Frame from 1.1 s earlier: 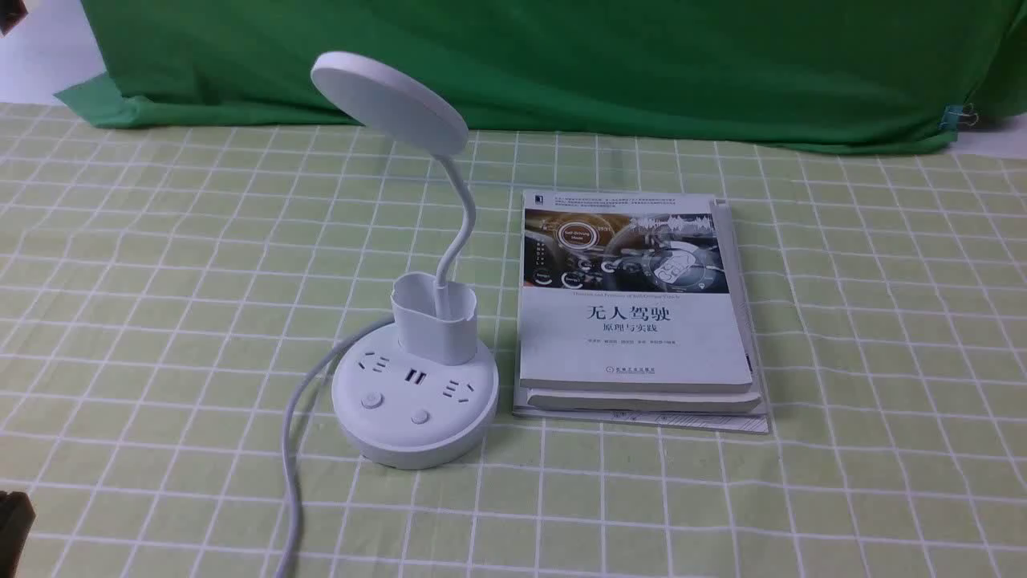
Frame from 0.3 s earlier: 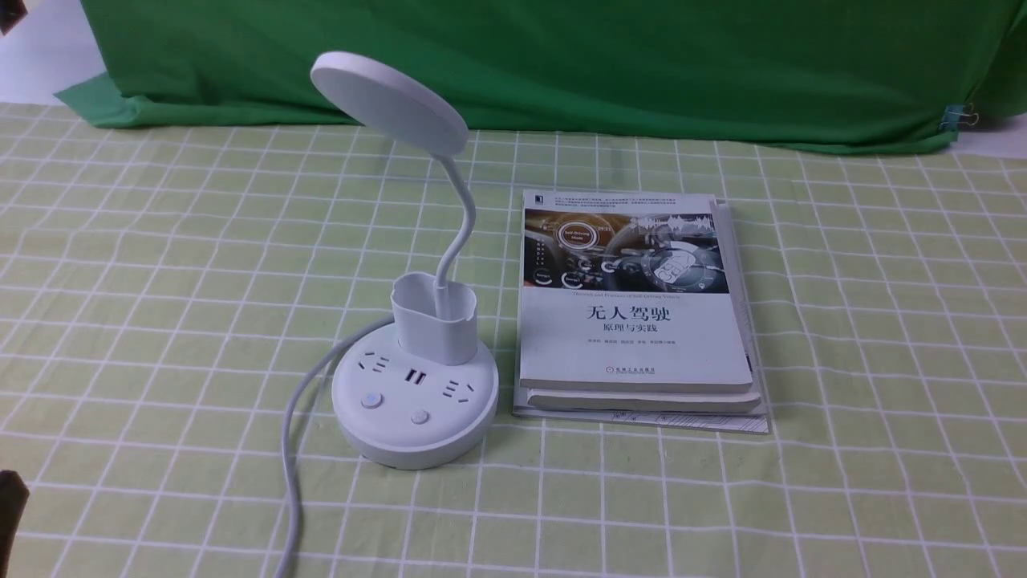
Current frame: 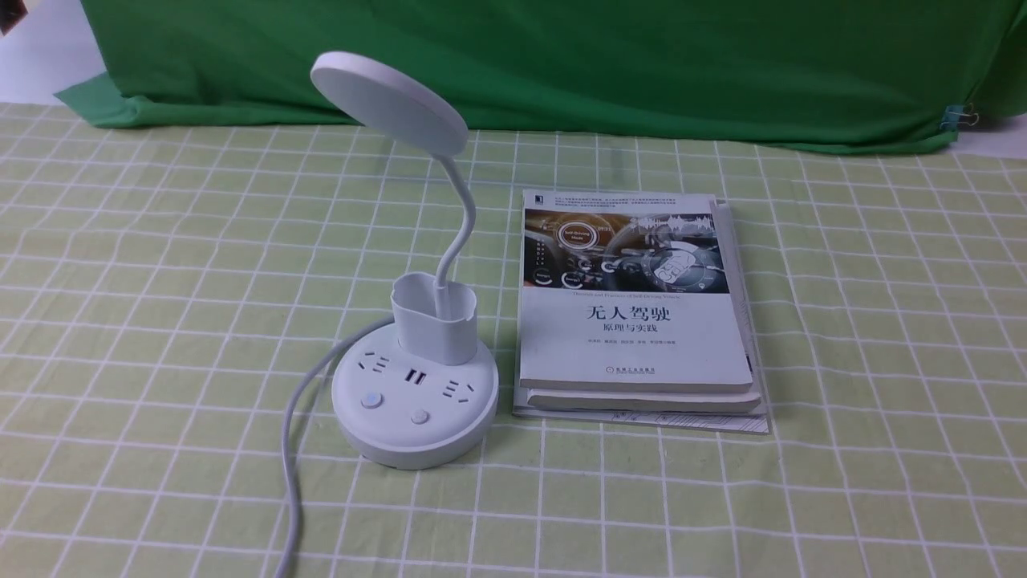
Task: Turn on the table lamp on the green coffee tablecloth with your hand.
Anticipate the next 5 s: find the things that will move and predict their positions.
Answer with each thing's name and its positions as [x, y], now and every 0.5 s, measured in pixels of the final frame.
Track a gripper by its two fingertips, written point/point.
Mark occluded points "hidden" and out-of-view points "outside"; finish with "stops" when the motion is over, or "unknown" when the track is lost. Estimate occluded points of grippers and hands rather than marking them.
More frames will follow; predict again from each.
robot's left gripper: outside outside outside [160, 378]/[162, 378] [339, 376]/[343, 377] [404, 371]/[407, 374] [433, 403]/[436, 405] [425, 386]/[427, 388] [427, 412]/[429, 413] [403, 366]/[405, 367] [228, 341]/[231, 343]

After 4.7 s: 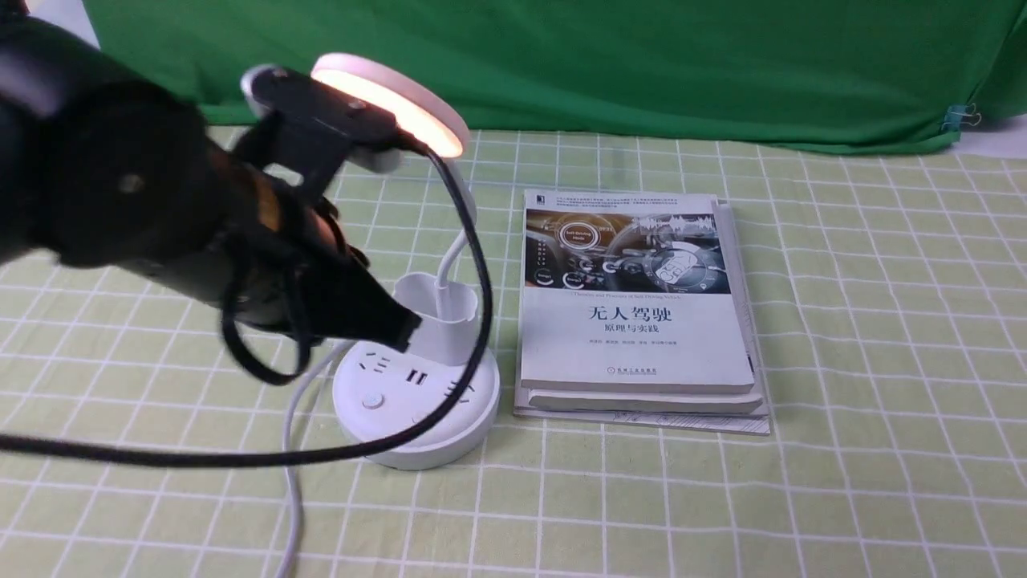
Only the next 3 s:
robot's left gripper: [347, 306]/[350, 307] [181, 405]/[184, 407] [156, 414]/[160, 416] [128, 413]/[132, 415] [17, 522]/[21, 523] [1, 514]/[5, 514] [1, 514]/[5, 514]

